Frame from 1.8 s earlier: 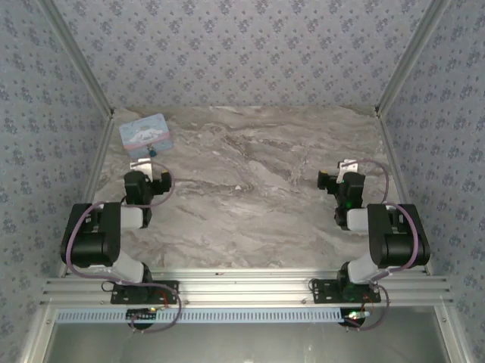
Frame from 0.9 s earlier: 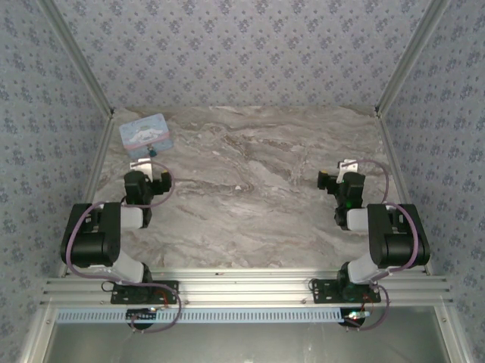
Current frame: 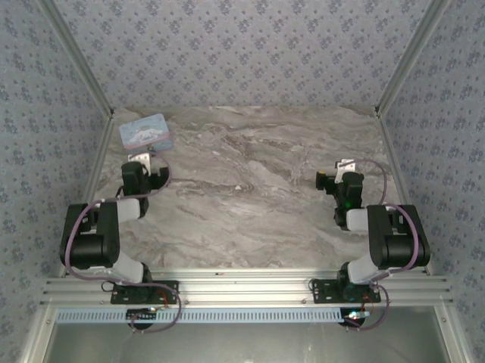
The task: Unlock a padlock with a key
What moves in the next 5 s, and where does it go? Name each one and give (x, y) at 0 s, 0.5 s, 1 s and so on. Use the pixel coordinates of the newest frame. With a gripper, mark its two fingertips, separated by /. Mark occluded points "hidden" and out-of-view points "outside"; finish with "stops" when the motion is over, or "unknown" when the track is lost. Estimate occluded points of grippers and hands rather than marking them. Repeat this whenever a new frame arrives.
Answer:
light blue tin box: (145, 136) (153, 140) (161, 144) (174, 153) (197, 168) (215, 179) (216, 173) stops
small blue padlock: (152, 152) (160, 155) (169, 158) (185, 166) (210, 181) (230, 192) (225, 189) stops
robot's left gripper: (135, 170)/(160, 167) (123, 128)/(146, 120) (143, 131)/(157, 126) (192, 155)/(207, 153) (197, 166)/(216, 165) (193, 199)/(206, 192) (193, 178)/(203, 170) (179, 167)/(192, 159) (178, 166)/(191, 158) (181, 168)/(194, 160) (180, 177)/(193, 169)
robot's right gripper: (323, 170)/(349, 170) (317, 148)/(345, 149) (287, 165)/(312, 164) (283, 170)/(309, 172) (273, 158)/(298, 162) (226, 153)/(243, 153) (231, 160)/(239, 161) (228, 154)/(244, 154) (242, 129)/(257, 129) stops

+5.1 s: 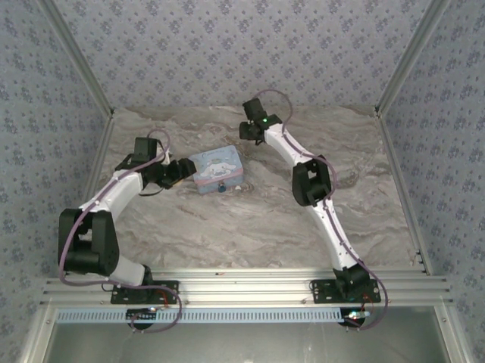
robot's left gripper: (180, 178)/(193, 170) (180, 179)/(193, 171) (178, 181)/(191, 173) (190, 198)/(203, 193) (208, 206)/(221, 203) (219, 211)/(228, 210) (214, 214)/(224, 212) (213, 214)/(222, 213) (212, 215)/(222, 214) (211, 217)/(222, 216) (209, 209)/(220, 207)
robot's right gripper: (243, 129)/(254, 129) (246, 134)/(251, 134) (254, 145)/(254, 145) (269, 179)/(269, 179) (254, 207)/(264, 204) (259, 215)/(267, 214) (250, 212)/(257, 211) (252, 212)/(253, 212) (244, 217)/(253, 215) (249, 219)/(251, 218) (255, 213)/(255, 213)

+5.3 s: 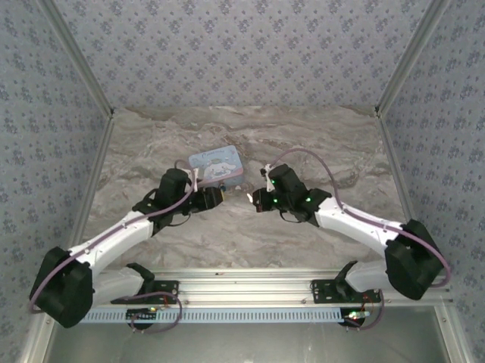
small metal keys: (250, 198) (247, 196) (243, 193) hidden hidden hidden hidden hidden hidden hidden (230, 205)
robot's left gripper: (214, 196)/(221, 193) (235, 182)/(238, 182) (238, 182)/(240, 182) (240, 183)/(240, 183) (232, 171)/(233, 171) (221, 177)/(221, 177) (215, 182)/(215, 182) (214, 186)/(215, 186) (204, 182)/(218, 178) (215, 169)/(221, 174) (228, 177)/(231, 184)
robot's right gripper: (252, 197)/(252, 197) (243, 187)/(243, 187) (242, 188)/(242, 188) (247, 188)/(247, 188) (262, 186)/(273, 185) (236, 198)/(249, 186) (213, 202)/(222, 187) (216, 189)/(216, 189) (217, 189)/(217, 189) (227, 188)/(227, 188) (228, 199)/(228, 199)

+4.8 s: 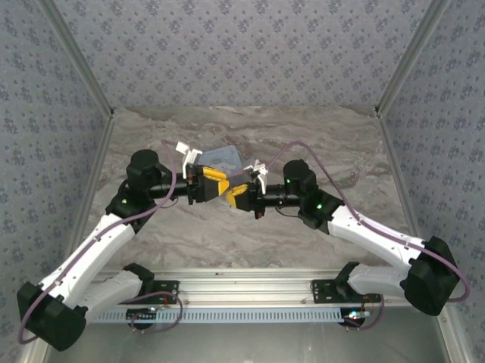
small metal keys: (230, 204) (231, 206) (231, 204) (228, 200) (231, 201) (231, 202) (230, 204) (230, 205) (230, 206) (231, 201) (232, 195)
robot's left gripper: (224, 174)/(228, 179) (233, 182)/(235, 187) (236, 186)/(236, 186) (229, 187)/(229, 187) (229, 188)/(229, 188) (231, 190)/(231, 190) (231, 193)/(232, 193) (231, 195)/(231, 196) (232, 196)/(232, 196) (231, 189)/(232, 191) (223, 182)/(227, 185)
robot's right gripper: (226, 197)/(226, 197) (228, 201)/(228, 201) (229, 201)/(229, 201) (234, 199)/(240, 185) (241, 202)/(246, 192) (231, 205)/(233, 199) (231, 207)/(232, 202) (234, 206)/(235, 199) (230, 205)/(231, 200) (229, 201)/(229, 201) (235, 191)/(235, 191)

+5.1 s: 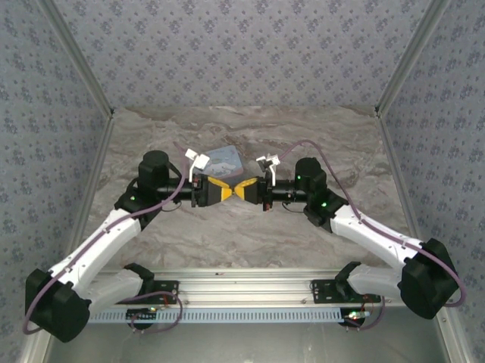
robot's left gripper: (228, 185)/(231, 188) (234, 185)/(235, 187) (234, 186)/(234, 186) (234, 185)/(235, 186) (234, 187)/(234, 187) (234, 189)/(234, 189) (234, 191)/(234, 191) (233, 194)/(233, 194) (227, 182)/(230, 185) (234, 182)/(237, 184) (236, 183)/(237, 184)
robot's right gripper: (235, 189)/(235, 189) (236, 187)/(236, 187) (236, 187)/(236, 187) (236, 188)/(236, 188) (235, 189)/(235, 189) (235, 190)/(237, 186) (236, 184)/(240, 179) (235, 185)/(235, 185) (239, 183)/(239, 183) (239, 177)/(239, 177) (239, 175)/(239, 175)

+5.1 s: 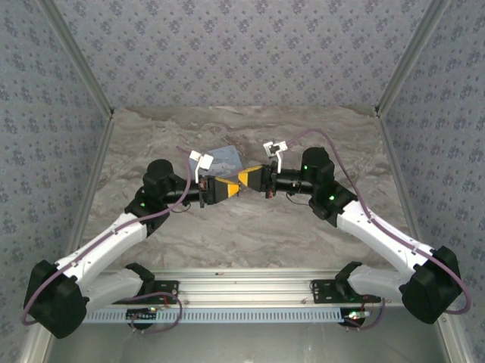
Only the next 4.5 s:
light blue tin box: (217, 169) (217, 169) (217, 169) (217, 169) (225, 171) (244, 177) (247, 178) stops
small blue padlock: hidden hidden (222, 188) (222, 188) (228, 189) (242, 196) (245, 197) hidden hidden hidden
small metal keys: (239, 191) (235, 193) (201, 180) (182, 177) hidden hidden (214, 194) (218, 208) (218, 212) (218, 215)
robot's left gripper: (237, 183)/(237, 184) (230, 187)/(230, 187) (196, 176)/(197, 176) (176, 180)/(176, 180) (195, 175)/(196, 174) (216, 178)/(217, 178) (210, 188)/(210, 188) (215, 211)/(215, 211) (214, 215)/(214, 215) (213, 217)/(214, 217)
robot's right gripper: (239, 175)/(239, 175) (239, 177)/(247, 172) (243, 160)/(258, 162) (232, 154)/(246, 155) (238, 162)/(251, 163) (261, 171)/(275, 172) (256, 194)/(270, 194) (242, 201)/(256, 201) (239, 196)/(252, 197) (244, 195)/(249, 195)

